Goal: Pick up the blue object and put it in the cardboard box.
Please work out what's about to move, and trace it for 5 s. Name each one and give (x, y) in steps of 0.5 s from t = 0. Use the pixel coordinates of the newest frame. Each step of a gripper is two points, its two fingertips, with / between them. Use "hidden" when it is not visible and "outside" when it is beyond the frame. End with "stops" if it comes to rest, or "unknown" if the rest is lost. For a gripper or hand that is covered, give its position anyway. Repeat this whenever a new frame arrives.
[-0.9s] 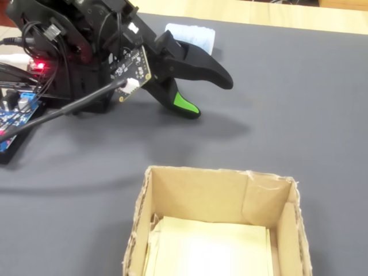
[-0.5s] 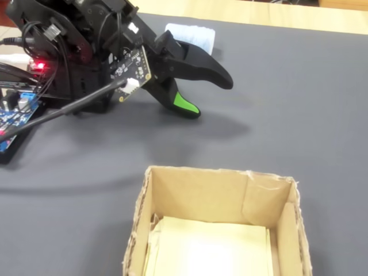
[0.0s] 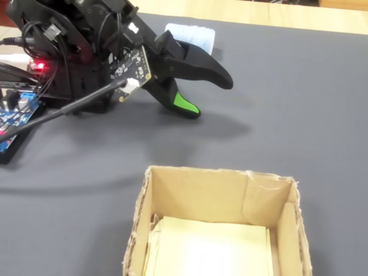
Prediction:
light blue yarn spool: (190, 40) (190, 40) (190, 40) (190, 40) (190, 40) (190, 40) (190, 40) (190, 40) (190, 40) (194, 42) (222, 35)
black gripper with green pad: (198, 115)/(231, 86) (198, 115)/(231, 86) (198, 115)/(231, 86) (199, 110)/(231, 81) (202, 86)/(232, 56) (205, 62)/(233, 31) (204, 42)/(229, 12) (189, 42)/(206, 17) (183, 50)/(196, 29) (189, 56)/(203, 36) (214, 52)/(233, 30)

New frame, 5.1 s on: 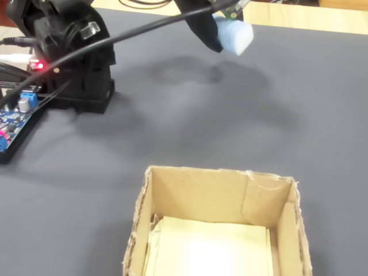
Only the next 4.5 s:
light blue yarn spool: (229, 33) (260, 36) (254, 68) (214, 107) (213, 203) (210, 258) (203, 245) (202, 243) stops
black gripper with green pad: (220, 51)/(240, 28) (252, 56)/(281, 23) (240, 90)/(275, 63) (199, 128)/(226, 116) (203, 182)/(221, 186) (221, 165)/(247, 155) (239, 118)/(279, 87) (225, 103)/(264, 72) (200, 116)/(234, 88) (200, 115)/(232, 85)

